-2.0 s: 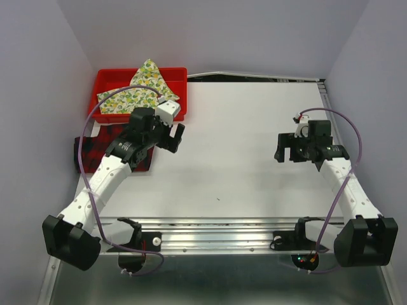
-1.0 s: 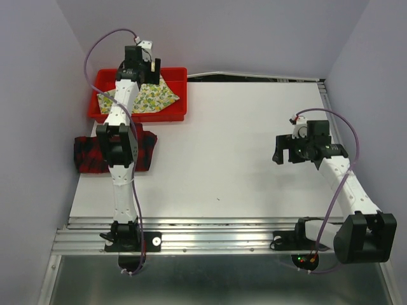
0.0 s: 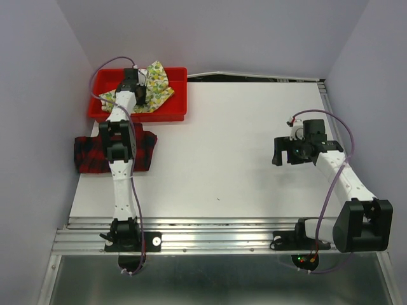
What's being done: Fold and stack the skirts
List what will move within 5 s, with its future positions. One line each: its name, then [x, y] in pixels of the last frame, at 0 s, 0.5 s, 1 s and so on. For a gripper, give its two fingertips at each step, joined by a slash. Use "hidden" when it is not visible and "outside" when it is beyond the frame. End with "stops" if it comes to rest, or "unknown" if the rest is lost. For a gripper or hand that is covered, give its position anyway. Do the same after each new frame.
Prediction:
lemon-print skirt: [142, 93] [156, 62] [208, 123] [232, 174] [234, 177] [234, 177] [233, 179] [234, 160] [241, 111] [237, 90] [225, 124]
robot's left gripper: [141, 104]/[141, 104] [138, 44]/[138, 44] [203, 108]/[203, 109] [197, 131]/[206, 141] [192, 132]/[200, 141] [203, 132]/[207, 142] [215, 141]/[216, 151] [217, 146]/[217, 146] [206, 72]/[206, 72] [193, 114]/[194, 118] [193, 143]/[196, 155]
robot's right gripper: [272, 162]/[292, 159] [273, 154]/[293, 152] [275, 145]/[294, 142] [270, 156]/[286, 152] [277, 172]/[290, 167] [281, 185]/[287, 182] [283, 184]/[283, 184] [283, 176]/[283, 176] [295, 95]/[295, 95] [287, 130]/[303, 116] [278, 139]/[291, 128]

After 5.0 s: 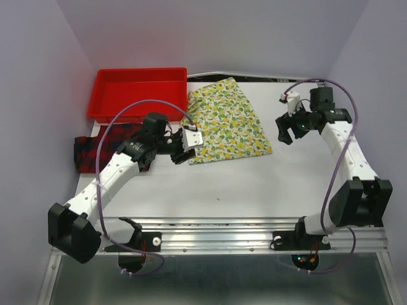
lemon-print skirt: [225, 124] [225, 124] [232, 132] [255, 159] [256, 161] [242, 158] [241, 156] [228, 171] [223, 180] [221, 184] [221, 184]
robot's left gripper: [193, 143]/[196, 155] [177, 117]/[186, 125] [168, 118]/[178, 125] [188, 132]/[194, 138] [191, 126]/[196, 129] [178, 118]/[184, 120] [180, 111]/[185, 114] [180, 113]/[185, 116] [180, 118]/[184, 122] [187, 127]/[190, 134] [188, 129]/[191, 135]
robot's right gripper: [278, 139]/[291, 128] [247, 153]/[255, 148] [263, 164]/[269, 156] [261, 160]/[266, 149] [242, 185]/[245, 178] [207, 176]/[214, 171] [218, 166]/[223, 158] [215, 185]/[217, 179] [205, 188]/[213, 175] [252, 136]/[262, 125] [255, 140]/[261, 131]

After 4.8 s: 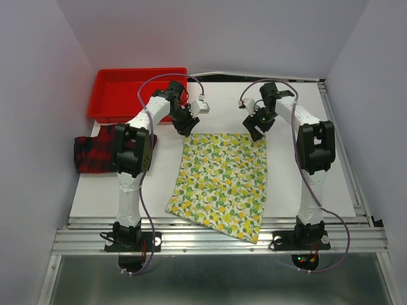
lemon-print skirt: [221, 184] [221, 184] [222, 184] [226, 175] [228, 158] [224, 151] [220, 161] stops
robot's left gripper: [187, 129]/[190, 136] [190, 126]/[192, 132] [191, 131]/[192, 136] [192, 134]/[192, 134] [194, 110]/[194, 110] [187, 129]/[187, 129] [178, 149]/[181, 162] [180, 149]/[184, 159] [176, 153]/[178, 163] [171, 145]/[174, 156] [181, 157]/[182, 170]
robot's right gripper: [254, 141]/[261, 131] [258, 140]/[263, 132] [260, 140]/[263, 137] [262, 135]/[262, 135] [270, 113]/[270, 113] [269, 132]/[269, 132] [258, 174]/[263, 161] [251, 173]/[258, 164] [245, 184]/[248, 176] [243, 195]/[247, 182] [245, 186]/[247, 182]

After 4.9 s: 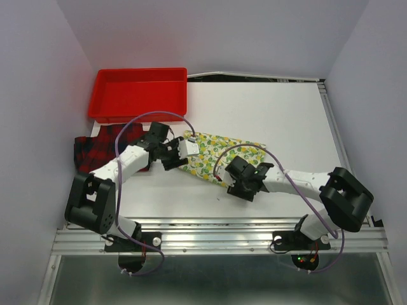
lemon-print skirt: [221, 161] [221, 160] [221, 159] [221, 158] [221, 157] [223, 154] [226, 147] [226, 153] [227, 166] stops
robot's left gripper: [177, 153]/[179, 165] [181, 159]/[182, 166] [187, 146]/[190, 156] [192, 147]/[196, 157] [190, 147]/[194, 157] [188, 152]/[191, 164] [187, 154]/[190, 167] [185, 153]/[189, 163] [181, 150]/[187, 159] [180, 170]/[190, 169] [187, 170]/[197, 164]
robot's right gripper: [246, 194]/[250, 183] [245, 187]/[249, 174] [253, 160]/[263, 148] [258, 150]/[265, 141] [257, 152]/[260, 147] [258, 149]/[258, 149] [257, 135]/[257, 135] [261, 140]/[261, 140] [263, 174]/[264, 173] [260, 162]/[268, 159] [259, 170]/[259, 170]

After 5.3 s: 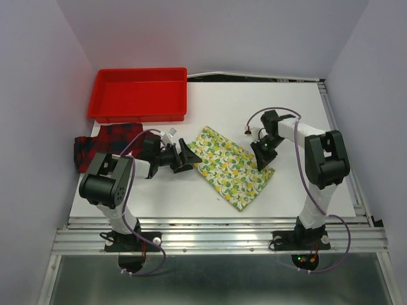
lemon-print skirt: [229, 167] [229, 168] [230, 167] [231, 166] [230, 167] [228, 166] [226, 155] [231, 144] [247, 142] [249, 142] [244, 139]
robot's left gripper: [193, 166]/[202, 160] [204, 169]/[212, 163] [205, 170]/[213, 163] [205, 170]/[213, 164] [204, 169]/[213, 164] [194, 162]/[206, 158] [175, 126]/[188, 128] [187, 157]/[198, 157] [221, 171]/[231, 173] [217, 146]/[227, 157] [223, 156]/[226, 162]
robot's right gripper: [258, 170]/[258, 170] [257, 172]/[257, 172] [259, 171]/[263, 170] [266, 169]/[266, 169] [263, 168]/[264, 167] [262, 169]/[262, 169] [250, 135]/[259, 133] [258, 146]/[271, 142] [279, 164]/[289, 168] [273, 152]/[283, 159] [269, 139]/[276, 144]

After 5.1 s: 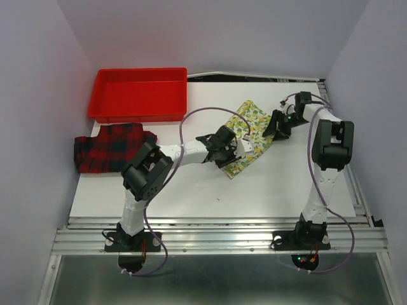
lemon-print skirt: [242, 139] [225, 152] [223, 151] [223, 151] [223, 152] [223, 159] [223, 164] [221, 166] [221, 166] [222, 168] [224, 172]
robot's left gripper: [226, 159]/[228, 164] [239, 175]/[245, 188] [230, 171]/[230, 193] [220, 183]/[216, 203] [236, 171]/[234, 189] [231, 189]/[231, 189] [227, 198]/[227, 198] [226, 199]/[226, 200] [228, 195]/[228, 205] [227, 202]/[227, 202] [228, 204]/[228, 204]
robot's right gripper: [263, 136]/[271, 140] [243, 134]/[255, 134] [253, 140]/[262, 139] [237, 165]/[241, 165] [236, 170]/[240, 171] [236, 173]/[241, 174] [226, 139]/[231, 139] [204, 173]/[207, 175] [205, 175]/[208, 176] [206, 175]/[208, 177] [200, 157]/[203, 158]

